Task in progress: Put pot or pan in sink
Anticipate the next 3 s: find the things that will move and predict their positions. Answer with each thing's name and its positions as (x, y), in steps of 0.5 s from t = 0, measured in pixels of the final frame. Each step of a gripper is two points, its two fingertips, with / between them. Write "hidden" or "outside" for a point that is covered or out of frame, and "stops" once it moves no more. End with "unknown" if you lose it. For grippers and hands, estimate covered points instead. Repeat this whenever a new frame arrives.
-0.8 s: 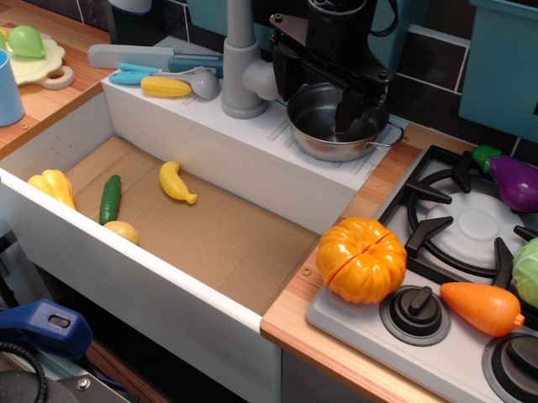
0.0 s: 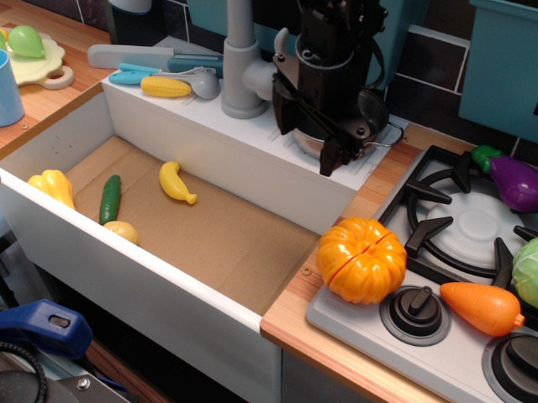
steel pot: (338, 123) (338, 123) (338, 123) (332, 123) (320, 132) (302, 152) (278, 154)
black robot gripper: (283, 133)/(325, 175) (298, 130)/(335, 174) (312, 126)/(346, 173) (329, 139)/(349, 167) (340, 161)/(348, 170) (331, 179)/(340, 188) (311, 186)/(320, 194)

